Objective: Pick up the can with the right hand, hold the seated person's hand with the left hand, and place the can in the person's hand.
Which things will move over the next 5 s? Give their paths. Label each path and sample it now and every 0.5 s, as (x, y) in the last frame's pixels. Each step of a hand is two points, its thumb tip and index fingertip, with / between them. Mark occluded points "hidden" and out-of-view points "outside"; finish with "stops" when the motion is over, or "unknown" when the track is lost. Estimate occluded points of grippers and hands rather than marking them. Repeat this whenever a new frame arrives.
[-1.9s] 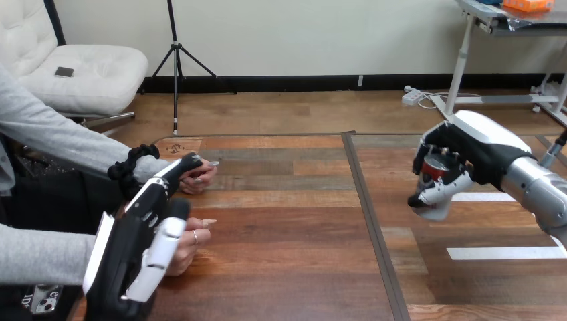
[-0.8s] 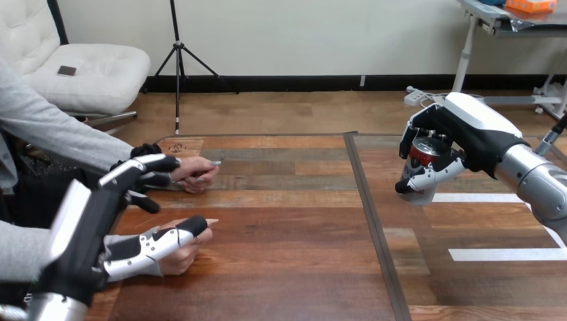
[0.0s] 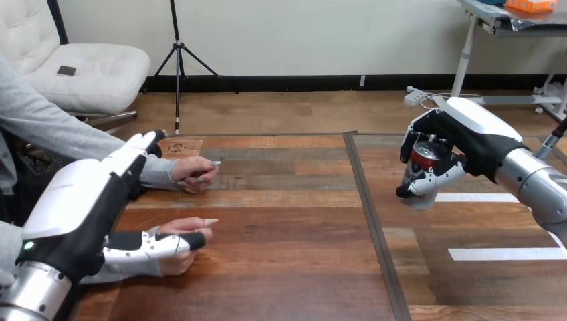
left robot hand: (202, 239)/(164, 134) (198, 251)/(169, 139) (191, 254)/(167, 149) (195, 259)/(175, 161) (191, 267)/(179, 171) (183, 282)/(176, 188) (177, 291)/(170, 200) (171, 300)/(164, 212) (167, 303)/(161, 217) stops

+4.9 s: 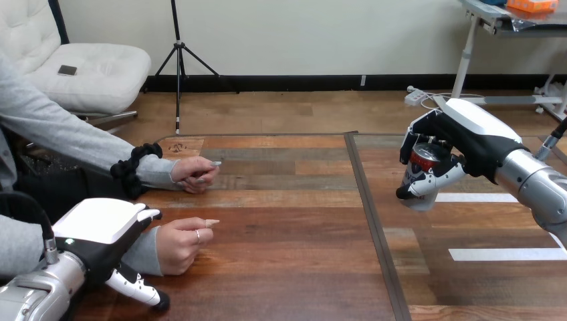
left robot hand: (165, 304)/(160, 215) (162, 303)/(160, 218) (152, 294)/(150, 219) (143, 289)/(145, 225) (138, 287)/(141, 228) (133, 284)/(136, 231) (129, 282)/(131, 232) (128, 282)/(130, 232) (131, 283)/(132, 230) (136, 284)/(136, 228) (142, 285)/(140, 227)
human hand on the right: (217, 222)/(211, 235) (217, 222)/(211, 235) (217, 222)/(211, 235) (218, 222)/(211, 235) (219, 222)/(211, 235) (219, 222)/(212, 235) (219, 222)/(212, 235) (220, 224)/(214, 236) (223, 226)/(217, 238) (228, 227)/(222, 240) (233, 229)/(227, 241)

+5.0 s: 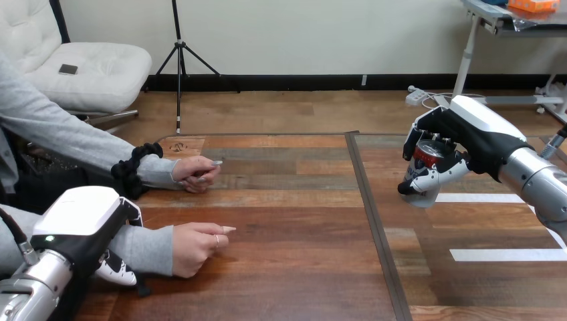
left robot hand: (142, 285)/(140, 227) (145, 282)/(144, 226) (146, 281)/(147, 225) (146, 280)/(146, 225) (148, 275)/(148, 220) (151, 266)/(150, 212) (154, 261)/(150, 207) (155, 260)/(152, 207) (155, 254)/(151, 202) stops
human hand on the right: (233, 229)/(227, 241) (236, 235)/(230, 247) (239, 239)/(233, 251) (240, 239)/(237, 252) (244, 228)/(253, 248) (247, 212)/(271, 241) (249, 207)/(275, 234) (250, 208)/(276, 233) (248, 205)/(276, 231) stops

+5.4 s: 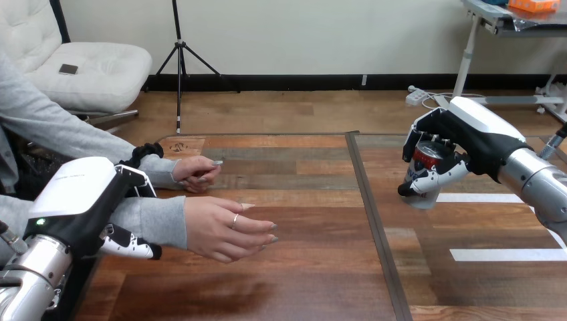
red and white drink can: (426, 175) (425, 175) (425, 175) (425, 175) (424, 175) (422, 176) (415, 178) (404, 179) (392, 181) (376, 182) (361, 185)
left robot hand: (159, 253)/(156, 201) (159, 253)/(157, 200) (161, 251)/(158, 199) (163, 250)/(159, 198) (168, 247)/(163, 196) (178, 242)/(171, 193) (187, 241)/(179, 193) (194, 242)/(186, 193) (201, 242)/(193, 194) stops
right robot hand: (401, 190)/(407, 160) (401, 190)/(406, 160) (401, 190)/(406, 160) (400, 190)/(406, 160) (399, 190)/(405, 160) (398, 190)/(403, 160) (391, 192)/(396, 162) (379, 194)/(384, 163) (368, 195)/(372, 165) (352, 197)/(357, 166) (338, 200)/(341, 169)
human hand on the right: (252, 206)/(276, 226) (253, 206)/(276, 226) (254, 205)/(275, 225) (254, 205)/(275, 224) (256, 203)/(277, 221) (263, 199)/(285, 217) (272, 197)/(295, 217) (280, 194)/(306, 220) (287, 192)/(316, 223) (288, 190)/(320, 225) (287, 190)/(321, 227)

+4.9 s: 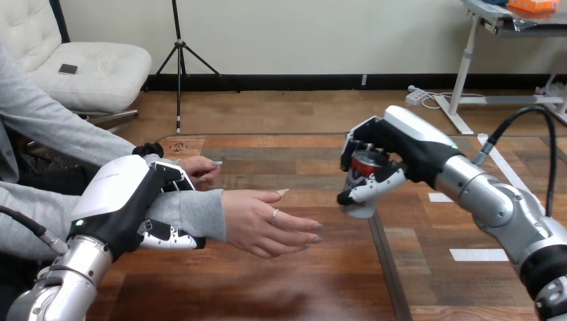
red and white drink can: (364, 184) (351, 188) (337, 192) (323, 196) (310, 200) (301, 200) (295, 200) (293, 197) (291, 192) (291, 190) (290, 187)
right robot hand: (340, 200)/(344, 168) (327, 202)/(330, 173) (313, 208)/(316, 177) (300, 213)/(301, 182) (288, 216)/(288, 186) (281, 217)/(279, 187) (276, 217)/(273, 188) (274, 214)/(270, 184) (272, 210)/(267, 181) (271, 209)/(266, 178) (269, 206)/(264, 175)
human hand on the right: (287, 190)/(321, 226) (286, 190)/(323, 230) (285, 191)/(324, 233) (284, 192)/(324, 237) (284, 193)/(324, 240) (284, 195)/(321, 240) (283, 196)/(320, 237) (282, 194)/(318, 232) (281, 191)/(316, 227) (280, 190)/(314, 226) (279, 188)/(312, 223)

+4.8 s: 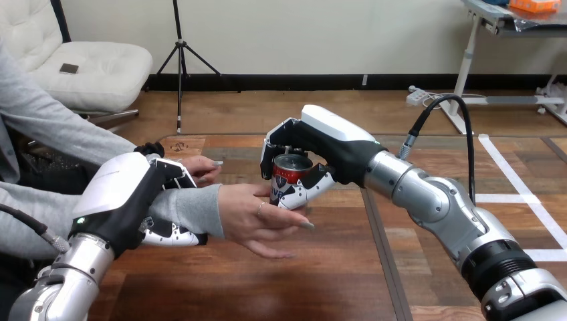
red and white drink can: (291, 189) (290, 185) (291, 190) (292, 193) (293, 197) (293, 198) (293, 198) (293, 197) (293, 199) (293, 195) (278, 205)
left robot hand: (206, 239)/(197, 191) (206, 239)/(197, 191) (206, 239)/(197, 191) (206, 240)/(197, 192) (206, 241)/(198, 193) (206, 242)/(198, 194) (206, 242)/(198, 194) (206, 243)/(198, 194) (206, 245)/(197, 194) (216, 242)/(202, 187) (237, 214)/(219, 151)
right robot hand: (270, 207)/(266, 177) (268, 203)/(262, 170) (260, 194)/(260, 161) (260, 179)/(260, 157) (259, 164)/(260, 153) (268, 150)/(263, 146) (290, 137)/(270, 133) (312, 123)/(276, 120) (334, 122)/(284, 116) (348, 133)/(293, 119) (381, 132)/(314, 112)
human hand on the right: (280, 189)/(313, 225) (278, 187)/(311, 221) (279, 188)/(307, 215) (280, 190)/(310, 211) (280, 191)/(313, 207) (281, 192)/(314, 205) (281, 192)/(314, 205) (281, 192)/(314, 205) (281, 193)/(313, 208) (280, 191)/(314, 201) (267, 199)/(298, 214)

